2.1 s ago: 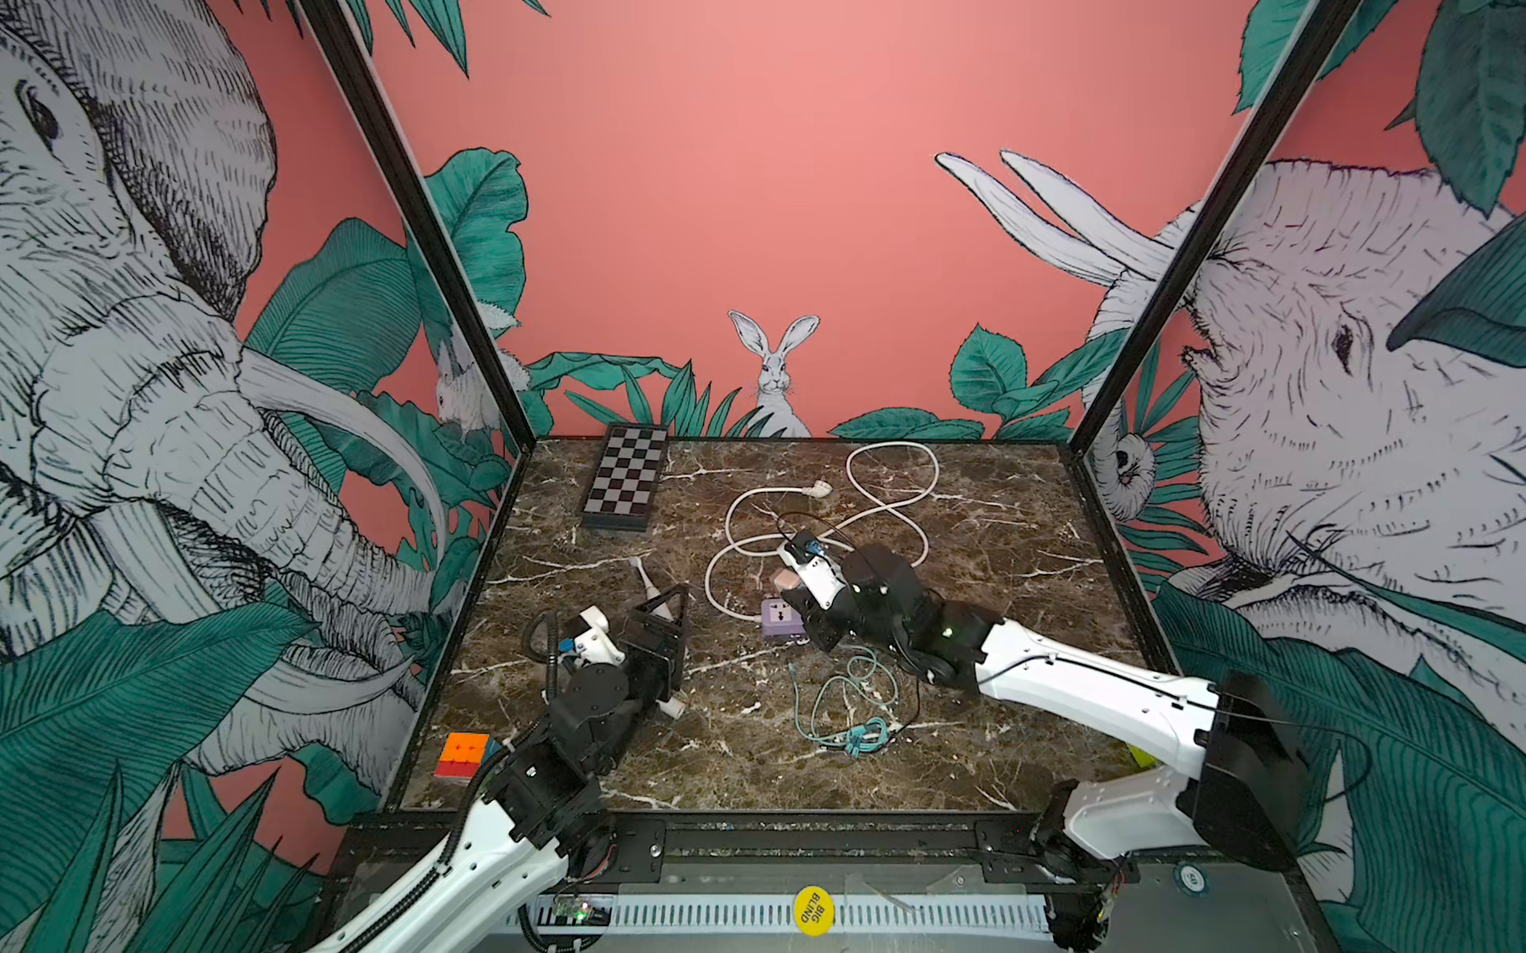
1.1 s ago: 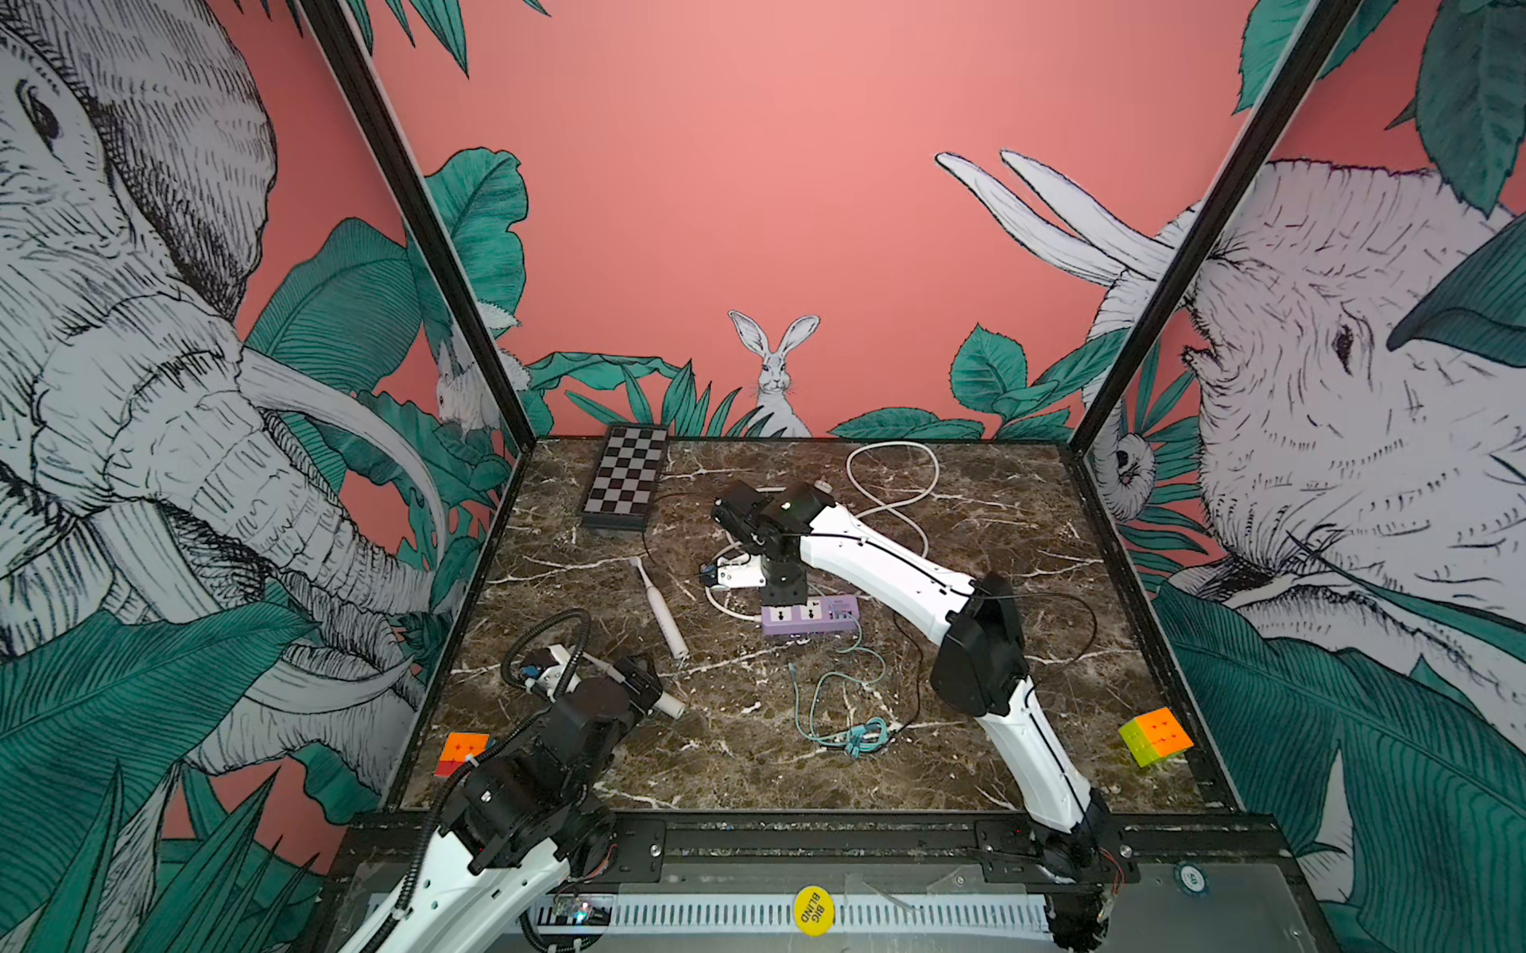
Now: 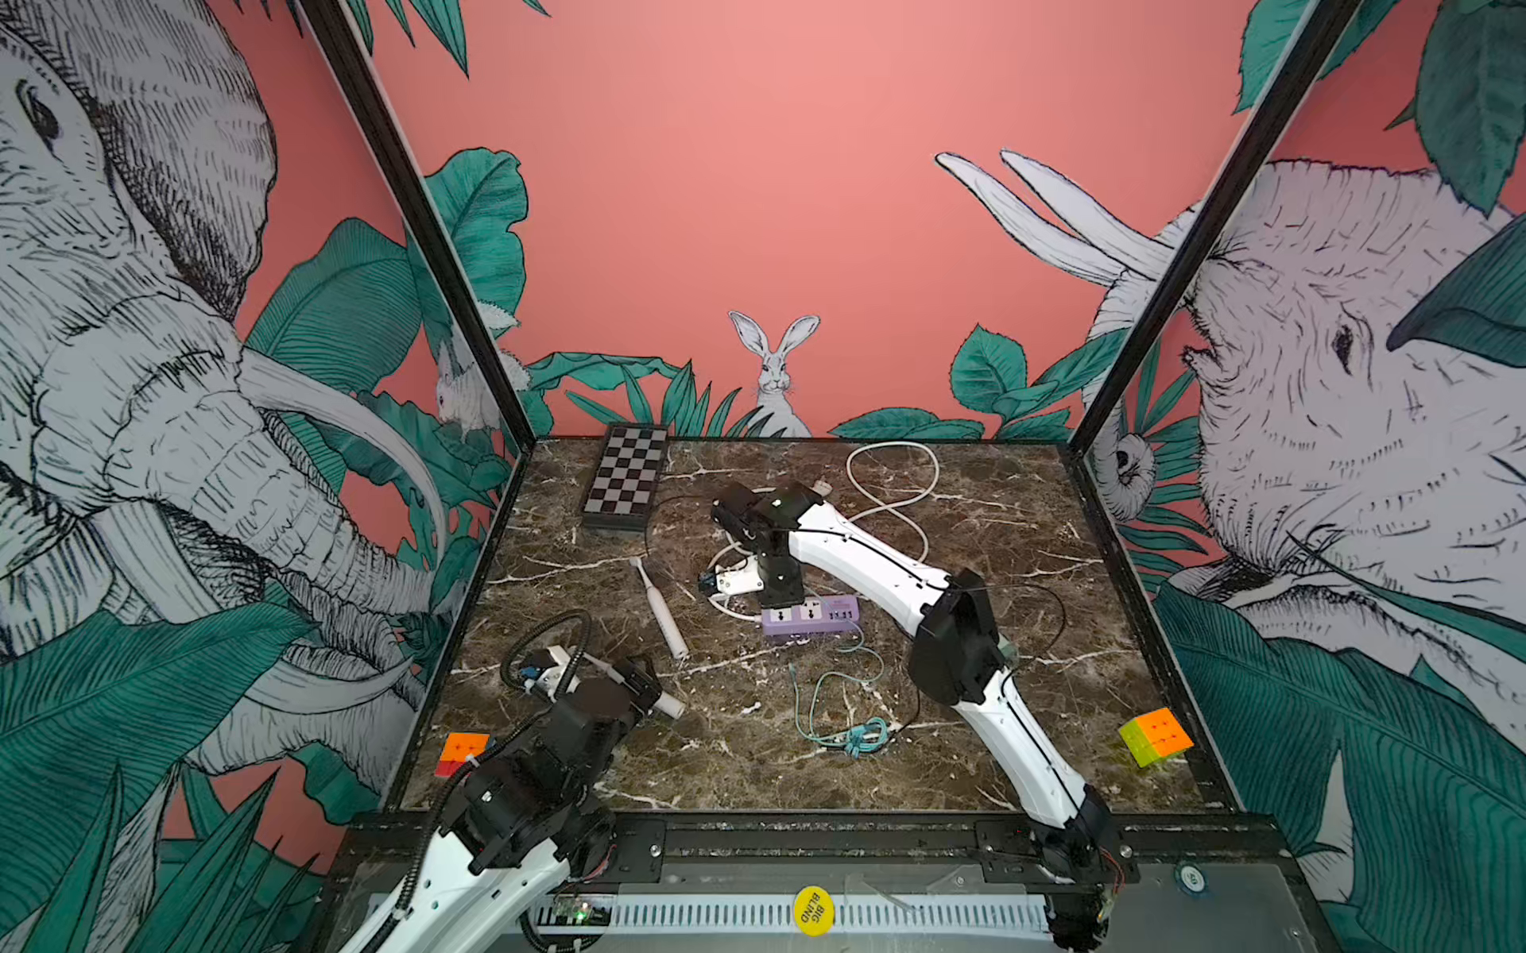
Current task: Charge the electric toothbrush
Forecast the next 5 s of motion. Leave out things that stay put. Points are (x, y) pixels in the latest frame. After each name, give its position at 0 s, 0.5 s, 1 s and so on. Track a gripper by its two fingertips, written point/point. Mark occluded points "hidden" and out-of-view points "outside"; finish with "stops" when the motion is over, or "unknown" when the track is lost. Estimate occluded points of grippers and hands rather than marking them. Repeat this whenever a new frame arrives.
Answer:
robot's left gripper: (605, 701)/(648, 659) (606, 702)/(649, 660) (607, 704)/(650, 660) (608, 703)/(650, 660) (610, 701)/(654, 658) (599, 691)/(646, 650) (574, 674)/(629, 635) (573, 674)/(627, 634) (578, 670)/(632, 631) (590, 671)/(643, 633) (681, 672)/(713, 627)
robot's right gripper: (780, 602)/(778, 588) (783, 601)/(781, 588) (787, 610)/(786, 597) (788, 609)/(787, 593) (775, 576)/(776, 533) (778, 600)/(795, 556) (774, 689)/(798, 664) (785, 684)/(804, 670) (788, 683)/(804, 673) (787, 683)/(788, 682) (759, 681)/(761, 680)

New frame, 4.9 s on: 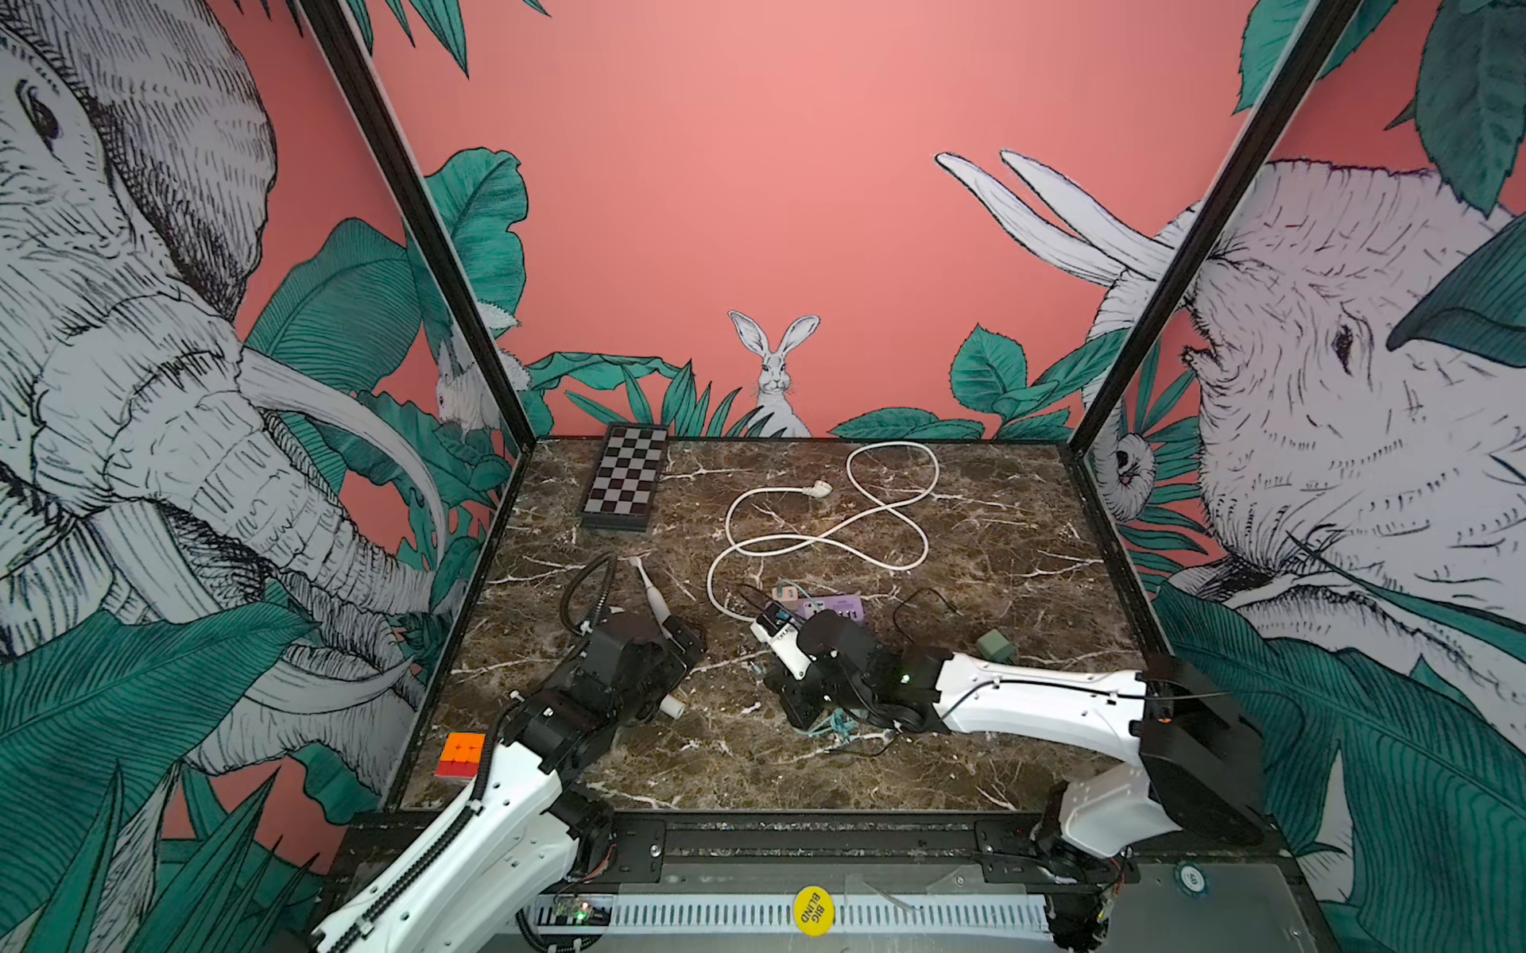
teal charging cable: (842, 705) (836, 703) (830, 700) (825, 698) (823, 696) (808, 681) stops
robot's left gripper: (667, 675)/(702, 630) (727, 664)/(747, 633) (737, 658)/(747, 642) (742, 652)/(745, 649) (746, 648)/(747, 648) (746, 648)/(746, 647) (748, 656)/(749, 655) (749, 656)/(749, 655) (748, 658)/(748, 658) (723, 662)/(735, 626) (653, 655)/(692, 609)
robot's right gripper: (766, 682)/(768, 681) (756, 685)/(758, 683) (750, 679)/(752, 677) (751, 680)/(752, 679) (754, 677)/(755, 675) (778, 713)/(791, 686) (752, 684)/(765, 660) (747, 675)/(753, 664) (749, 676)/(750, 673) (756, 671)/(758, 669) (759, 688)/(761, 686)

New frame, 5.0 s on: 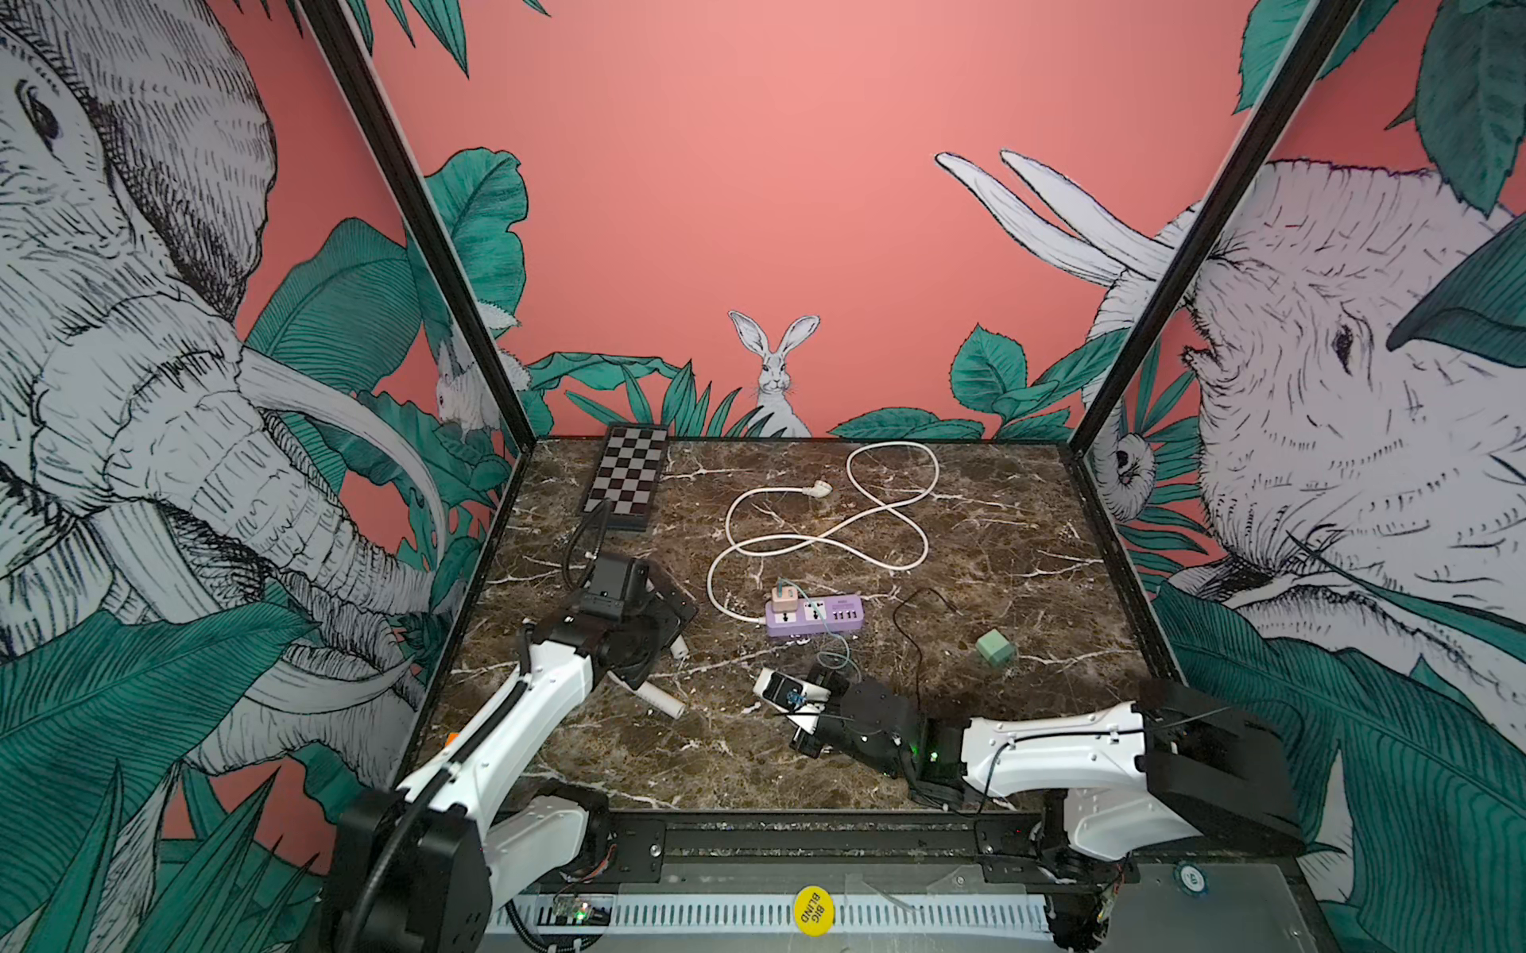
teal charging cable: (811, 681) (811, 686) (811, 688) (811, 689) (811, 689) (811, 689) (810, 689) (806, 689) (796, 693) (783, 699) (780, 700)
robot's left gripper: (654, 657)/(692, 609) (649, 638)/(681, 613) (658, 618)/(681, 602) (664, 613)/(684, 598) (666, 628)/(685, 616) (673, 617)/(687, 608) (679, 611)/(690, 605) (679, 632)/(688, 623) stops
robot's right gripper: (760, 686)/(761, 683) (754, 709)/(755, 706) (748, 717)/(749, 714) (743, 714)/(744, 712) (742, 715)/(743, 712) (743, 716)/(744, 714) (743, 716)/(744, 714) (742, 703)/(744, 701) (722, 690)/(723, 689) (712, 682)/(714, 681) (715, 680)/(717, 678)

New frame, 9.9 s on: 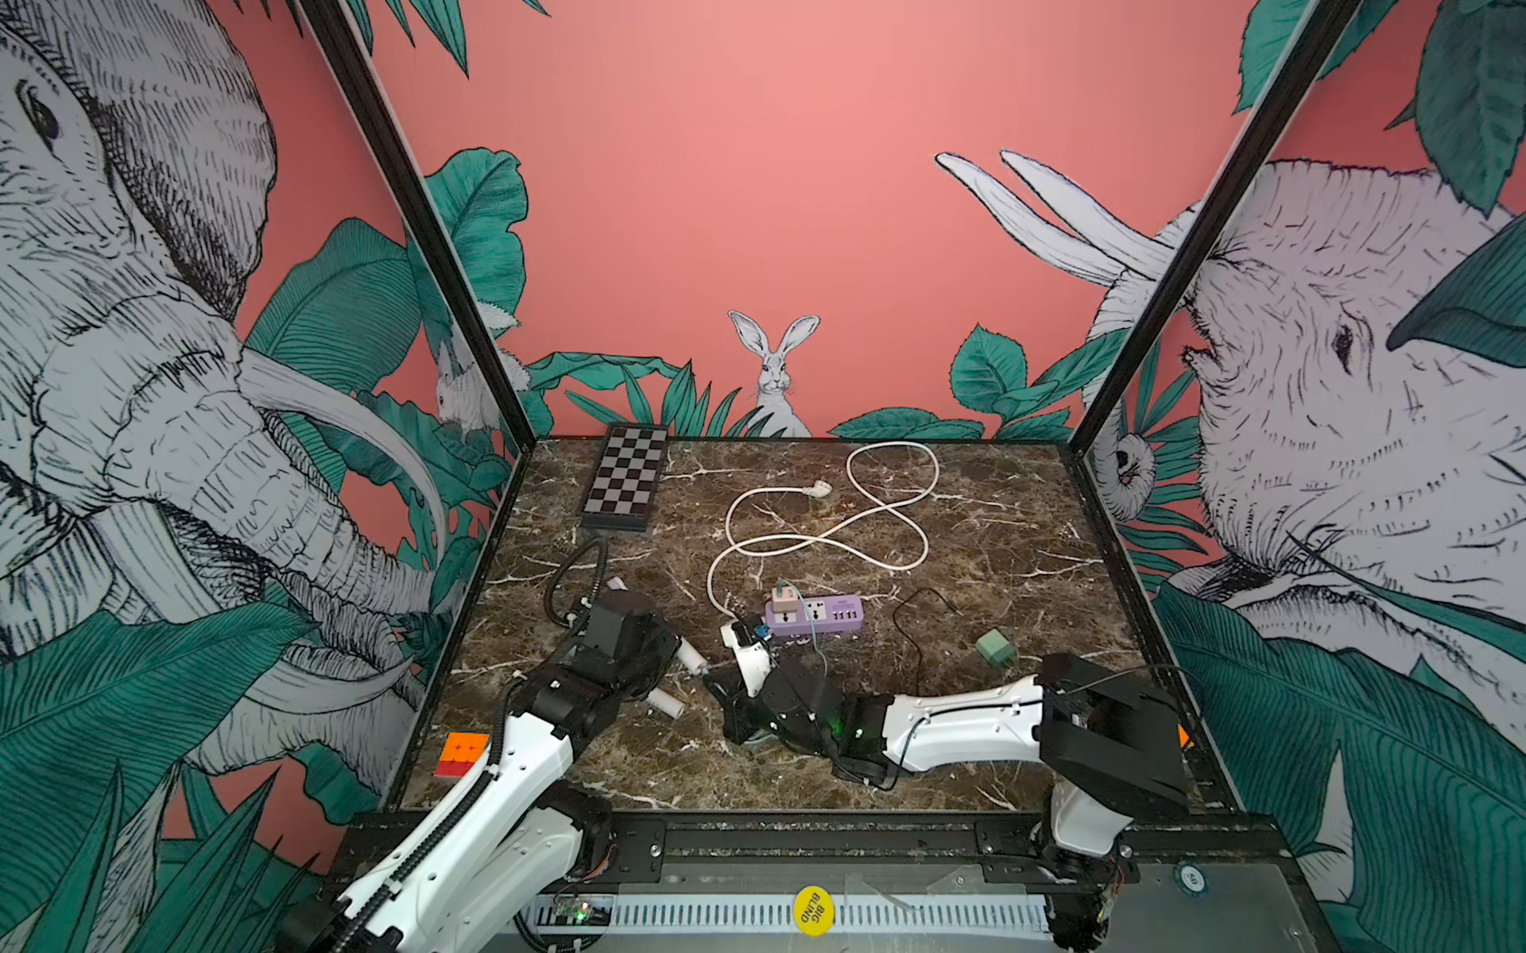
white electric toothbrush: (663, 627) (663, 627) (661, 625) (660, 622) (659, 615) (657, 606) (657, 591) stops
robot's left gripper: (671, 641)/(678, 630) (671, 642)/(678, 630) (671, 637)/(677, 625) (671, 634)/(677, 623) (665, 639)/(670, 627) (647, 623)/(653, 612) (654, 586)/(661, 576) (655, 601)/(671, 579) (646, 602)/(675, 561) (621, 599)/(661, 559) (621, 609)/(663, 571)
robot's right gripper: (706, 676)/(707, 675) (705, 674)/(707, 673) (705, 668)/(707, 667) (706, 664)/(707, 663) (707, 660)/(731, 642) (763, 650)/(807, 617) (793, 667)/(845, 629) (853, 646)/(915, 633) (928, 614)/(982, 631) (927, 583)/(966, 597) (928, 591)/(952, 600)

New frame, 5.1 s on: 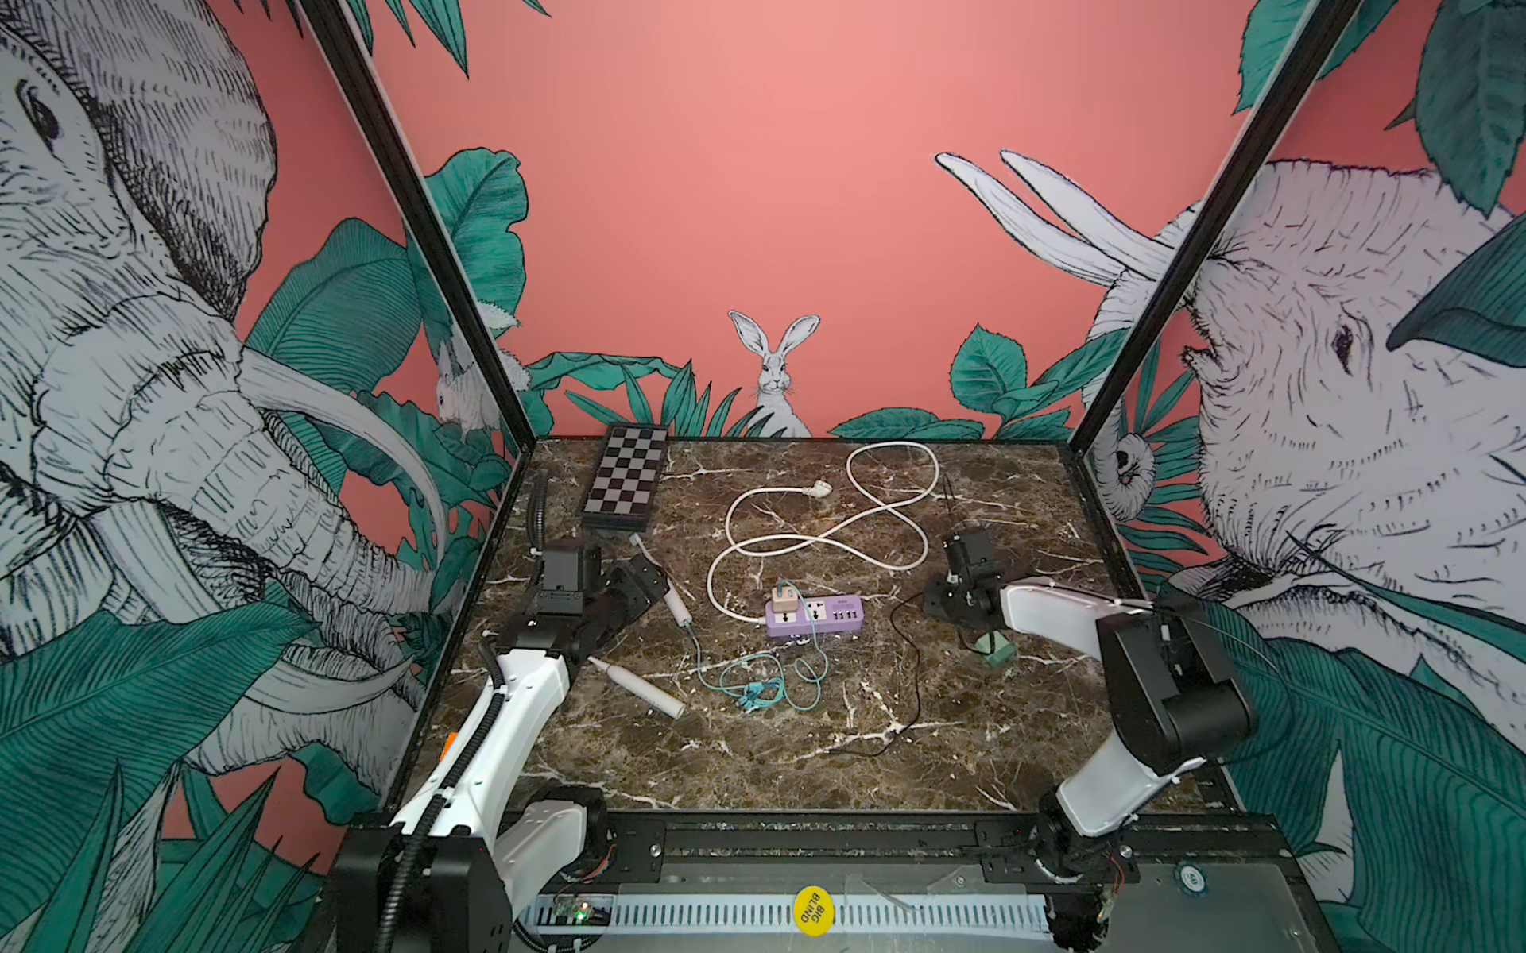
black charging cable: (897, 679) (891, 684) (890, 684) (887, 692) (883, 685) (877, 657) stops
robot's left gripper: (623, 611)/(665, 574) (636, 611)/(678, 576) (649, 612)/(692, 581) (681, 609)/(730, 596) (767, 601)/(801, 588) (850, 598)/(863, 575) (896, 584)/(904, 568) (909, 586)/(914, 575) (916, 579)/(918, 573) (919, 573)/(920, 572) (864, 564)/(865, 564)
robot's right gripper: (924, 599)/(949, 607) (917, 626)/(935, 632) (922, 630)/(929, 633) (922, 645)/(925, 646) (910, 610)/(911, 612) (917, 577)/(917, 579) (919, 572)/(918, 573) (918, 571)/(918, 573) (921, 567)/(920, 568) (924, 566)/(923, 568) (939, 567)/(939, 590)

